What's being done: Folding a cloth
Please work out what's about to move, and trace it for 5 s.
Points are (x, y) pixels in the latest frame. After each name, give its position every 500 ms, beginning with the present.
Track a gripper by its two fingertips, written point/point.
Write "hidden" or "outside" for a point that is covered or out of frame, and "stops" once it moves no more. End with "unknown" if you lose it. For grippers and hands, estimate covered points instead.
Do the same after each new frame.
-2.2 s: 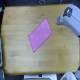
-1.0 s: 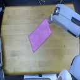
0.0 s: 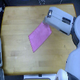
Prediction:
pink cloth: (40, 35) (40, 35) (40, 35) (40, 35) (40, 35) (41, 35) (41, 35) (40, 35) (39, 37) (37, 39) (36, 40)
robot gripper: (45, 25)/(51, 25) (45, 24)/(50, 25) (45, 25)/(50, 26) (46, 26)/(49, 27) (47, 26)/(48, 27) (48, 27)/(48, 27) (47, 26)/(48, 27) (46, 27)/(47, 27) (42, 33)/(42, 33) (37, 37)/(37, 37) (33, 38)/(34, 38)

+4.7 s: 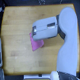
pink cloth: (37, 40) (35, 40) (35, 39) (35, 39) (35, 39) (34, 38) (34, 39) stops
robot gripper: (35, 38)/(35, 38) (32, 38)/(32, 38) (30, 37)/(31, 37) (30, 36)/(31, 36) (29, 34)/(31, 34) (27, 33)/(32, 33) (26, 33)/(33, 33) (25, 31)/(32, 31) (22, 28)/(30, 28) (23, 24)/(32, 25) (31, 21)/(40, 22)

